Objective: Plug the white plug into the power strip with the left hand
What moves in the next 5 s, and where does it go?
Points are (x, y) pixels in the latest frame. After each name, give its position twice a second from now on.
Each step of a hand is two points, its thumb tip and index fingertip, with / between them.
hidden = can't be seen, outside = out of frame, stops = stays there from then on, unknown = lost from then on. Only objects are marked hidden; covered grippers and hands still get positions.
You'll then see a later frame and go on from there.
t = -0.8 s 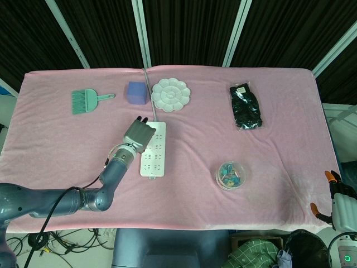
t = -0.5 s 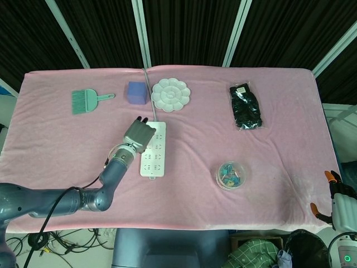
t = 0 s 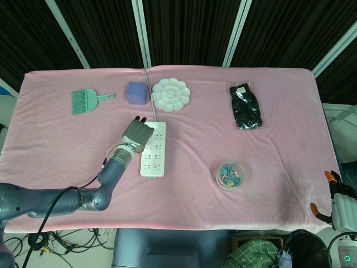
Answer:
left robot hand: (143, 145)/(151, 132) (144, 145)/(152, 133) (145, 146)/(153, 134) (146, 147)/(154, 136) (147, 148)/(155, 137) (147, 149)/(155, 137) (148, 150)/(156, 139) (147, 153)/(161, 130) (132, 158)/(148, 125) (83, 174)/(92, 138) (43, 191)/(44, 153)

